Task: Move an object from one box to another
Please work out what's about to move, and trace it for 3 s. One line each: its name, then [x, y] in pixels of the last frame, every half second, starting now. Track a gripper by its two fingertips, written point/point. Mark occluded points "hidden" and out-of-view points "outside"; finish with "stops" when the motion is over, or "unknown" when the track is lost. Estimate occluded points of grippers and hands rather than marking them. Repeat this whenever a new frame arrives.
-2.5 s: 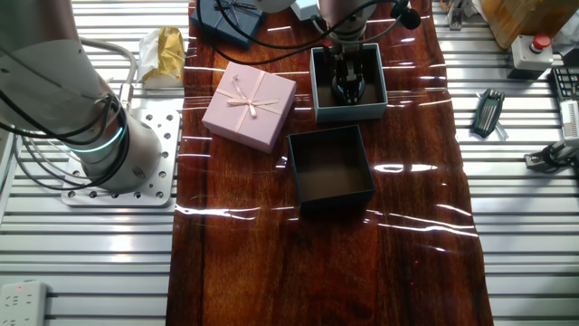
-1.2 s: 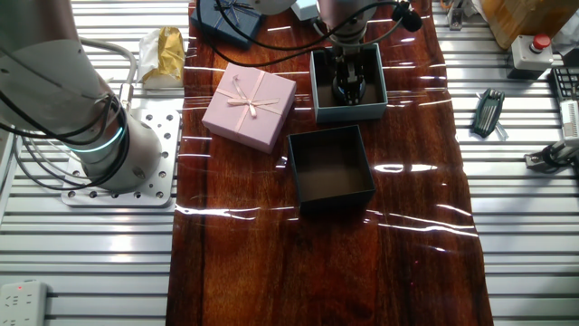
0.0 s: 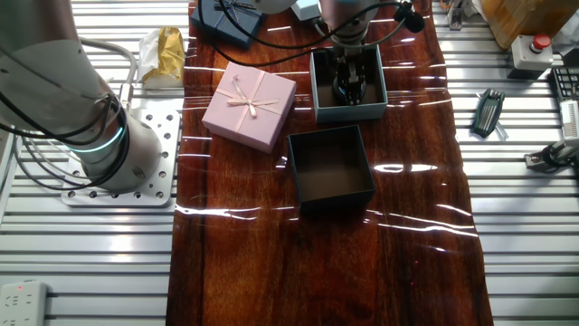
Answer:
gripper: [346, 78]/[352, 104] [344, 71]/[353, 106] [345, 68]/[355, 104] [345, 63]/[354, 99] [349, 62]/[357, 92] [359, 49]/[367, 80] [364, 43]/[371, 76]

